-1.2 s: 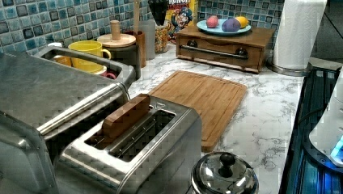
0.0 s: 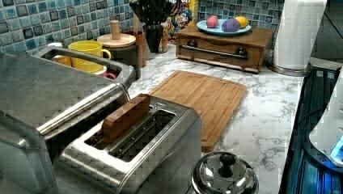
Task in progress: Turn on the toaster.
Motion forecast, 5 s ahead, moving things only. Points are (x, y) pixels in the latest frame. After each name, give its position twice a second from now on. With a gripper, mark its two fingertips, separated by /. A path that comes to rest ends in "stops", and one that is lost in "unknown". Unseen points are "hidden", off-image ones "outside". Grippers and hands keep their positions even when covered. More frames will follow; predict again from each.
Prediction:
brown toy bread slice: (126, 125) (126, 125) (126, 125) (126, 125) (126, 125) (126, 125) (126, 125) (126, 129) (126, 132) (124, 141) (124, 142)
black robot gripper: (153, 53)/(156, 51) (174, 61)/(176, 59) (176, 65)/(177, 63) (174, 70)/(176, 68) (175, 81)/(177, 78) (177, 91)/(179, 89) (178, 101)/(180, 99) (178, 108)/(180, 106) (178, 115)/(180, 113) (175, 130)/(176, 128) (174, 132)/(176, 130)

